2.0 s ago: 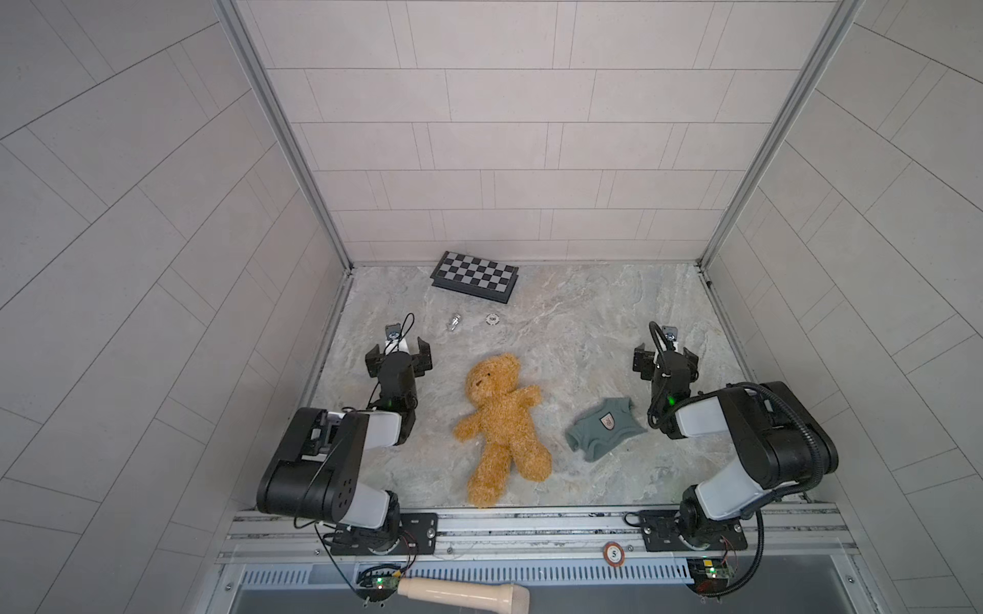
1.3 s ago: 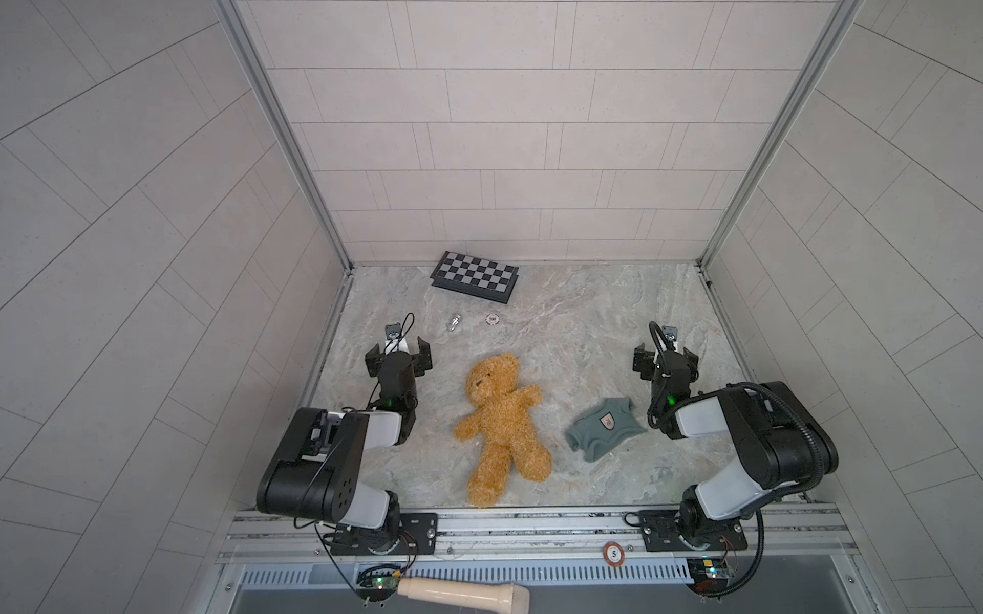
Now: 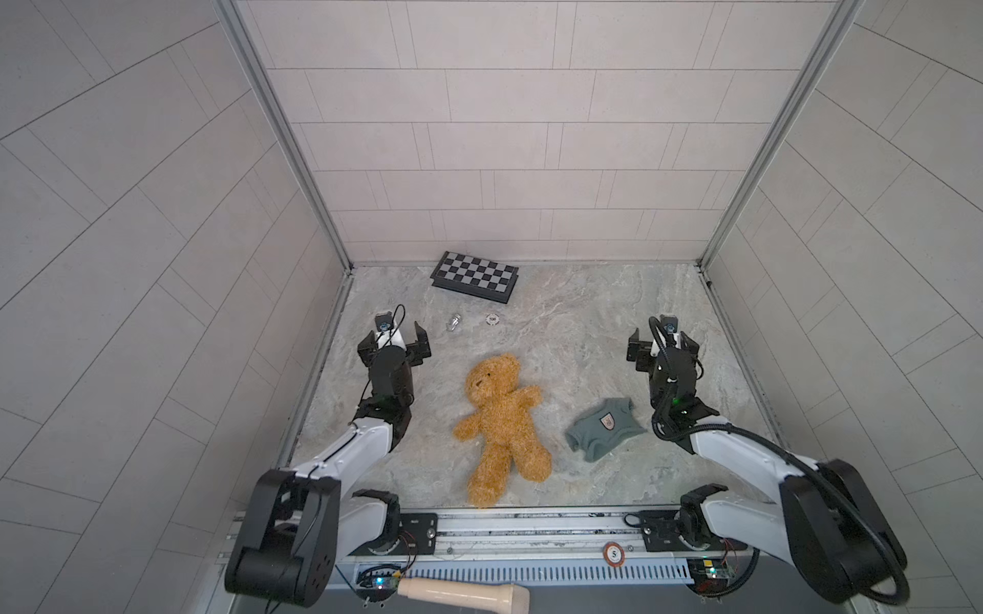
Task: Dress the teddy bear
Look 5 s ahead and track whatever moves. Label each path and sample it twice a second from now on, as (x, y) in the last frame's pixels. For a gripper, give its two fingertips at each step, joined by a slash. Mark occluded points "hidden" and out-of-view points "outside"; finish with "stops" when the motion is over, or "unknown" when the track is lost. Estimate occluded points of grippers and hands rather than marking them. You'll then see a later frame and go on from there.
brown teddy bear: (501, 425) (501, 425) (501, 425) (531, 414) (605, 385) (679, 356) (718, 361) (731, 366) (733, 367) (644, 364) (588, 388)
small grey-green sweater: (605, 428) (605, 428) (605, 428) (605, 428) (605, 428) (605, 428) (605, 428) (605, 428) (605, 429) (535, 411) (497, 396)
left gripper: (370, 332)/(418, 322) (431, 326)/(460, 319) (458, 349)/(472, 339) (475, 366)/(490, 354) (515, 399)/(532, 383) (554, 431)/(574, 412) (595, 447)/(618, 425) (597, 450)/(622, 432) (593, 457)/(612, 444) (528, 411)/(536, 406) (481, 392)/(484, 386)
right gripper: (634, 330)/(685, 335) (577, 368)/(607, 376) (509, 431)/(525, 445) (528, 426)/(542, 439) (599, 400)/(610, 412) (671, 374)/(679, 385) (703, 379)/(712, 388) (713, 387)/(722, 394) (714, 388)/(723, 394) (639, 381)/(651, 380) (589, 402)/(602, 394)

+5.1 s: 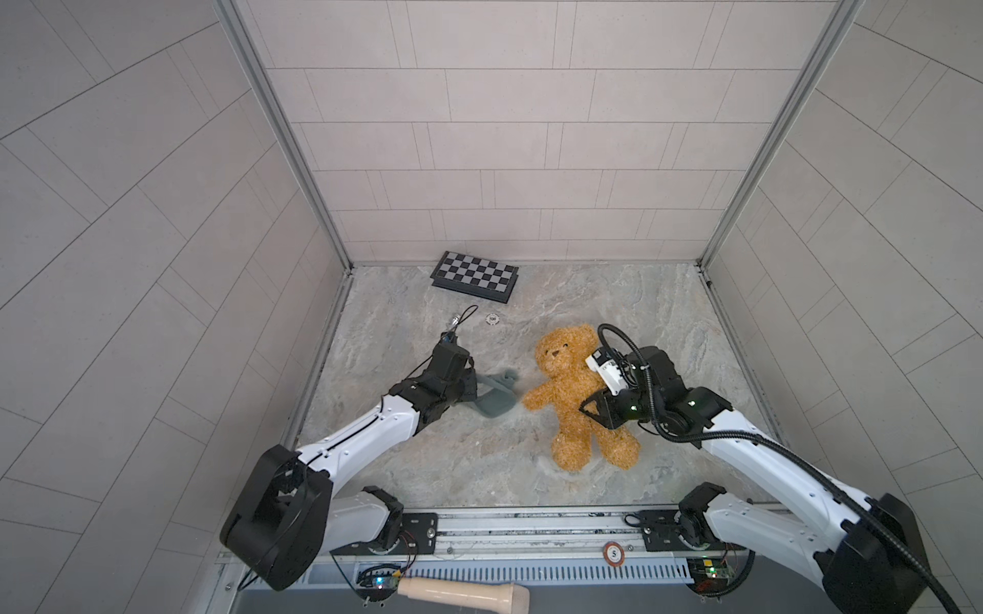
brown teddy bear: (579, 394) (568, 413) (569, 412) (570, 411) (575, 409) (591, 420) (606, 435) (602, 438) (592, 439) (578, 437) (565, 436)
left gripper: (473, 390)/(476, 384) (481, 408)/(485, 399) (484, 404)/(491, 386) (485, 400)/(492, 376) (486, 398)/(490, 375) (489, 402)/(497, 380) (488, 406)/(500, 385) (488, 410)/(499, 391) (492, 401)/(499, 390) (498, 403)/(504, 394) (506, 406)/(511, 398)
right gripper: (581, 408)/(594, 399) (567, 425)/(581, 416) (562, 395)/(581, 399) (552, 379)/(574, 392) (539, 394)/(559, 403) (563, 404)/(580, 410) (588, 414)/(600, 418) (583, 417)/(594, 421) (572, 421)/(583, 426) (557, 422)/(568, 423) (544, 422)/(555, 419)

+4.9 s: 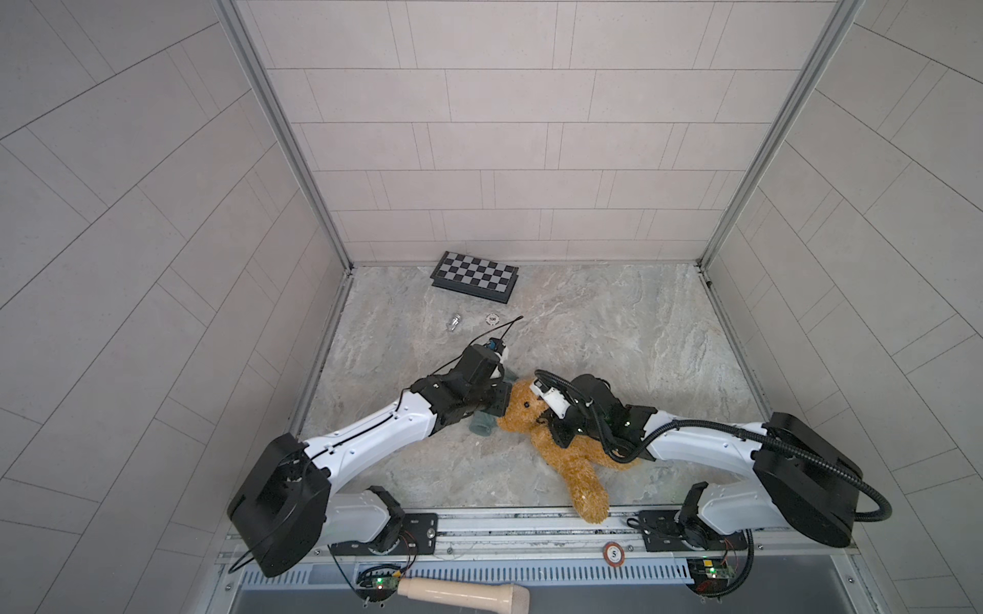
brown teddy bear: (565, 436) (565, 436) (567, 437) (564, 427) (562, 419) (561, 410) (561, 403) stops
small grey-green sweater: (491, 401) (495, 394) (508, 384) (518, 378) (527, 371) (533, 361) (536, 352) (539, 355) stops
left gripper: (504, 407)/(508, 399) (515, 404)/(519, 396) (536, 394)/(541, 388) (542, 396)/(545, 391) (555, 393)/(558, 387) (567, 381)/(570, 376) (569, 369)/(572, 365) (569, 373)/(572, 367) (575, 380)/(578, 375) (583, 384)/(586, 379) (582, 374)/(585, 368)
right gripper: (544, 422)/(555, 419) (544, 422)/(555, 419) (555, 428)/(564, 422) (559, 427)/(568, 419) (564, 424)/(573, 416) (568, 420)/(577, 413) (568, 415)/(578, 407) stops

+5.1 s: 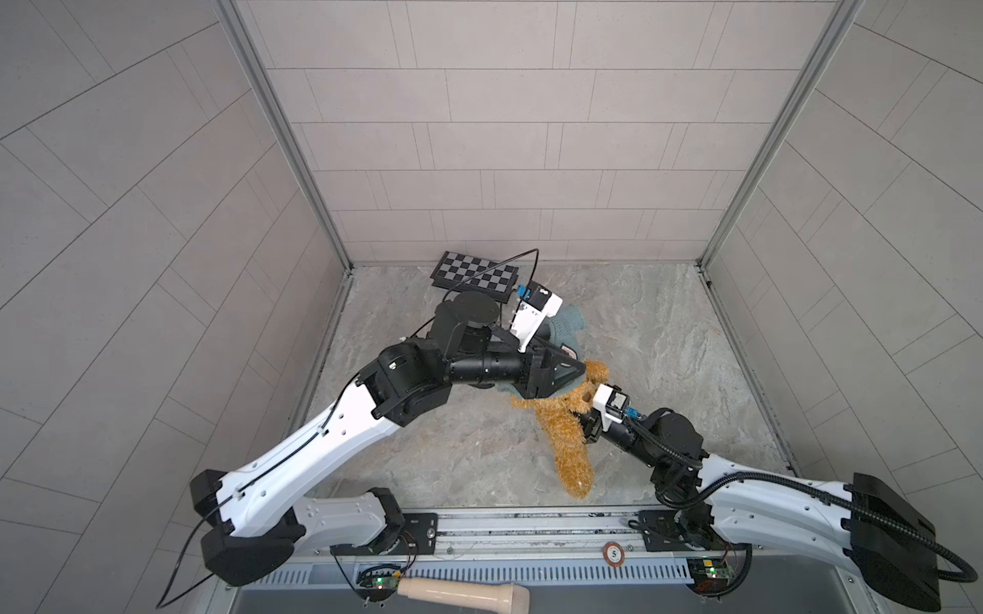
brown teddy bear: (564, 399) (564, 399) (567, 399) (568, 398) (573, 398) (571, 396) (570, 395) (573, 396) (574, 395) (590, 400) (617, 410)
small grey-green sweater: (545, 353) (547, 361) (551, 364) (559, 362) (568, 361) (562, 360) (558, 358) (548, 348) (538, 342) (533, 356) (527, 379)
left gripper: (582, 371)/(585, 365) (496, 321)/(496, 313) (525, 348)/(525, 341) (524, 347)/(525, 341) (531, 344)/(531, 338) (533, 358)/(538, 344) (526, 367)/(530, 347) (519, 367)/(521, 351) (518, 365)/(520, 353) (519, 368)/(521, 358) (522, 373)/(524, 367)
right gripper: (574, 416)/(585, 408) (578, 418)/(587, 410) (578, 418)/(590, 410) (581, 416)/(594, 407) (584, 414)/(604, 404) (578, 411)/(597, 402) (577, 409)/(597, 401) (581, 409)/(602, 400) (582, 406)/(602, 398) (589, 397)/(607, 394) (607, 385)/(619, 388)

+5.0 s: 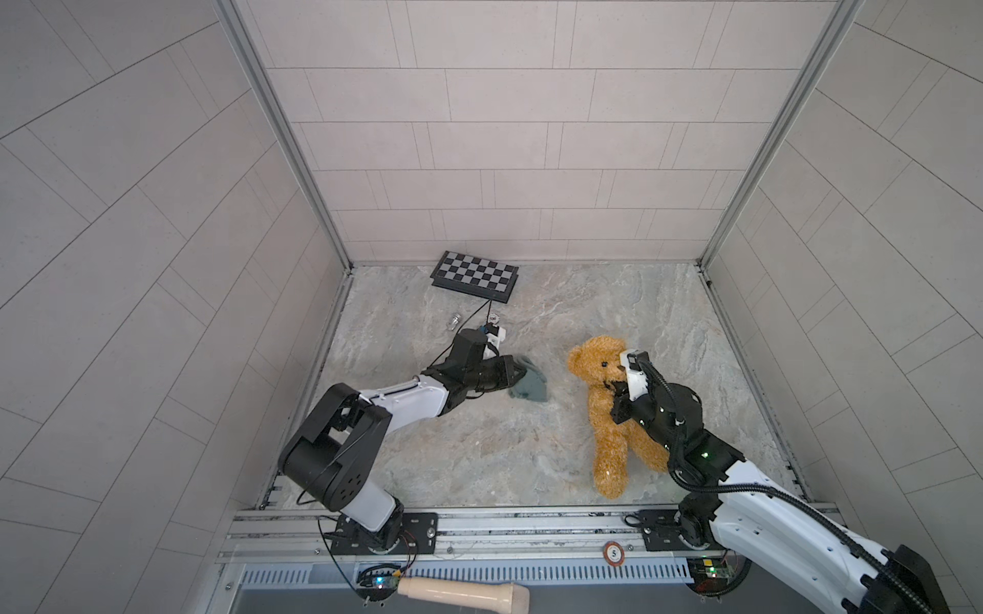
brown teddy bear: (617, 410) (637, 398) (641, 398) (637, 404) (638, 407) (639, 410) (624, 419) (613, 429) (612, 435) (603, 440) (589, 446)
small grey-green sweater: (527, 379) (550, 399) (547, 410) (542, 404) (549, 391) (556, 378) (535, 399) (518, 416) stops
left gripper: (522, 373)/(524, 367) (544, 384)/(546, 378) (534, 400)/(535, 383) (530, 404)/(532, 383) (542, 394)/(545, 380) (555, 384)/(558, 376) (534, 395)/(537, 384) (524, 407)/(529, 392) (533, 415)/(544, 399) (528, 414)/(537, 401) (521, 412)/(527, 401)
right gripper: (607, 385)/(619, 388) (631, 373)/(642, 378) (636, 371)/(647, 377) (629, 376)/(641, 381) (630, 379)/(642, 383) (631, 382)/(644, 385) (610, 392)/(622, 395) (594, 404)/(606, 405) (594, 411)/(606, 412) (584, 418)/(596, 418) (569, 429)/(580, 426)

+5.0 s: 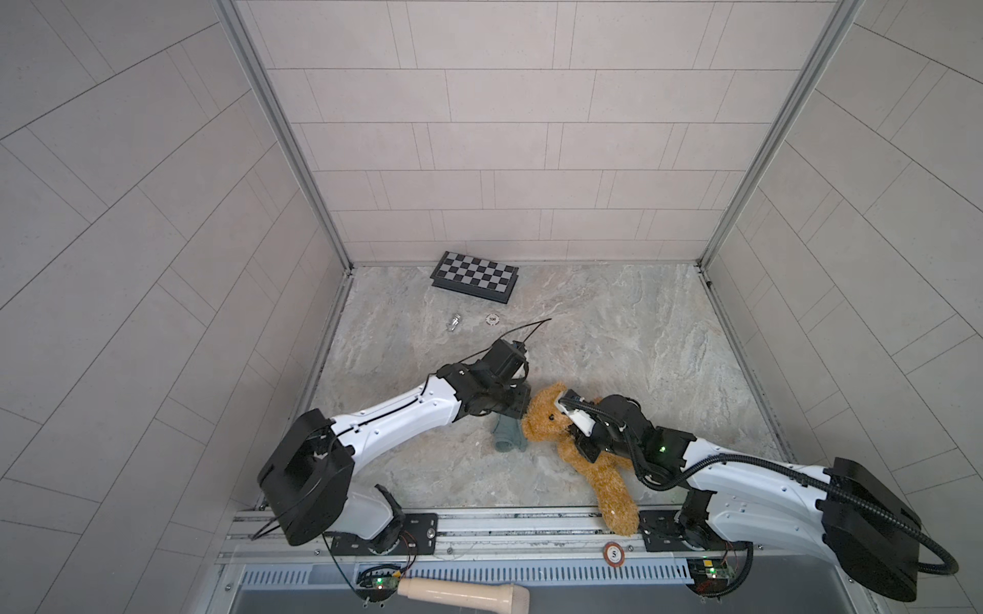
brown teddy bear: (588, 447) (576, 447) (572, 445) (571, 445) (573, 443) (576, 442) (586, 454) (590, 457) (590, 455) (597, 466) (597, 467)
right gripper: (568, 430)/(579, 427) (559, 448)/(573, 433) (549, 439)/(577, 432) (534, 427)/(561, 432) (520, 428)/(542, 439) (516, 435)/(533, 446) (533, 440)/(549, 453) (539, 441)/(556, 454) (539, 437)/(555, 450) (550, 436)/(562, 450) (547, 442)/(559, 451)

